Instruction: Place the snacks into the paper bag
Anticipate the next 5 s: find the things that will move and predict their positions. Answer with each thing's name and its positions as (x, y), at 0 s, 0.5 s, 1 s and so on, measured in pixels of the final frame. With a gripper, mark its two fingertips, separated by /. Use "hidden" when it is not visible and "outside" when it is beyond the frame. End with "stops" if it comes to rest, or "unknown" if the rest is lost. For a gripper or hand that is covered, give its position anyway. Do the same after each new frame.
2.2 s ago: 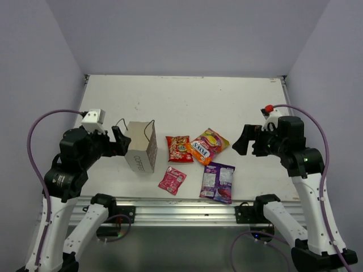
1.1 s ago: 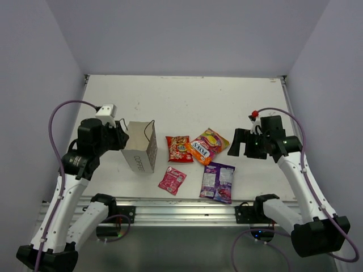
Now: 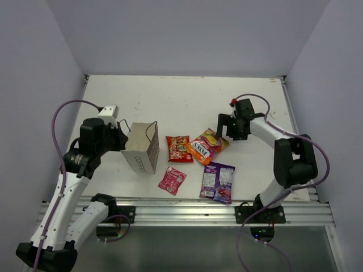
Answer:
orange Fox's candy bag: (207, 146) (206, 146) (194, 119) (177, 88) (144, 115) (131, 103) (130, 111) (137, 134) (138, 138) (141, 146) (142, 151)
robot's right gripper: (216, 137)/(233, 139) (212, 141)/(220, 141) (215, 125)/(216, 125) (180, 83)/(180, 83) (146, 107)/(146, 107) (135, 96)/(136, 95) (131, 107)/(132, 106) (142, 137)/(142, 137) (140, 143)/(141, 143) (124, 155)/(143, 136) (201, 161)/(224, 152)

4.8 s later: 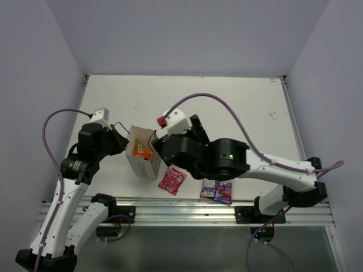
purple snack bag: (217, 182) (217, 182) (217, 181) (207, 154) (137, 97) (137, 120) (139, 141) (140, 149) stops
robot's right gripper: (165, 146)/(189, 130) (210, 177)/(231, 170) (207, 182)/(221, 179) (203, 154)/(204, 153) (131, 96)/(133, 95) (134, 136)/(135, 135) (134, 140)/(135, 139) (139, 151)/(140, 150) (137, 127)/(157, 113) (177, 135)/(195, 128) (173, 148)/(189, 140)

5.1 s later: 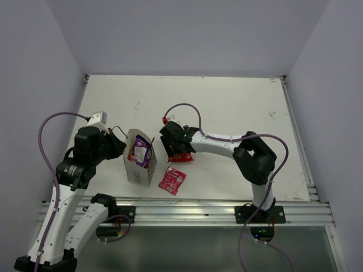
red snack bag: (179, 149) (167, 127) (147, 87) (134, 138) (142, 150) (140, 152) (142, 153) (142, 152) (138, 153) (133, 155) (135, 154)
small pink packet: (172, 181) (172, 181) (172, 181) (172, 181) (172, 181) (172, 181) (172, 181) (172, 181) (172, 181) (172, 181) (159, 163)
robot's left gripper: (125, 144)/(125, 144) (125, 144)/(125, 144) (125, 144)/(125, 144) (124, 144)/(124, 144) (125, 144)/(125, 144) (124, 145)/(124, 145) (125, 145)/(125, 145) (126, 145)/(126, 145) (122, 147)/(122, 147) (120, 151)/(120, 151) (121, 150)/(121, 150)
robot's right gripper: (173, 152)/(188, 145) (180, 147)/(180, 147) (149, 90)/(150, 90) (134, 140)/(134, 140) (145, 148)/(145, 148) (142, 158)/(142, 158) (132, 148)/(145, 137) (181, 184)/(192, 174) (166, 186)/(177, 176) (165, 188)/(174, 179) (182, 179)/(183, 179)

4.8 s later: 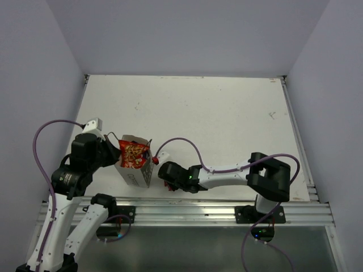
paper coffee bag: (135, 161) (136, 161) (136, 161) (136, 161) (136, 161) (137, 160) (137, 160) (137, 160) (137, 160) (140, 162) (154, 156)
red snack bag: (134, 155) (135, 154) (135, 154) (135, 154) (136, 154) (136, 153) (136, 152) (136, 152) (136, 152) (137, 153) (148, 149)
small pink packet: (172, 180) (144, 144) (129, 138) (133, 156) (134, 157) (135, 158) (135, 159) (135, 159) (135, 159) (138, 158) (150, 152)
robot's left gripper: (120, 151)/(120, 151) (122, 150)/(122, 150) (121, 150)/(121, 150) (122, 150)/(122, 150) (122, 150)/(122, 150) (123, 150)/(123, 150) (123, 150)/(123, 150) (123, 150)/(123, 150) (123, 150)/(123, 150) (124, 151)/(124, 151) (134, 150)/(134, 150)
robot's right gripper: (171, 181)/(171, 181) (165, 139)/(165, 138) (123, 149)/(123, 149) (136, 159)/(136, 159) (131, 162)/(137, 154) (148, 145)/(159, 137) (151, 162)/(161, 155) (149, 161)/(158, 154) (144, 158)/(153, 151) (151, 160)/(151, 160) (167, 155)/(167, 155)

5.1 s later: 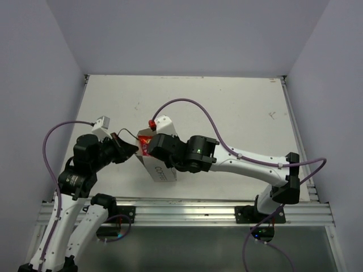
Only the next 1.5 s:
paper coffee bag: (158, 154) (183, 151) (186, 148) (190, 148)
red snack bag: (151, 147) (178, 145) (184, 142) (190, 142)
small pink packet: (153, 150) (179, 150) (184, 146) (190, 146)
robot's left gripper: (137, 147)/(137, 147) (167, 146)/(167, 146) (169, 142)/(169, 142) (174, 123)/(190, 125)
robot's right gripper: (169, 153)/(169, 153) (195, 146)/(195, 146) (199, 145)/(199, 145) (194, 132)/(210, 126)

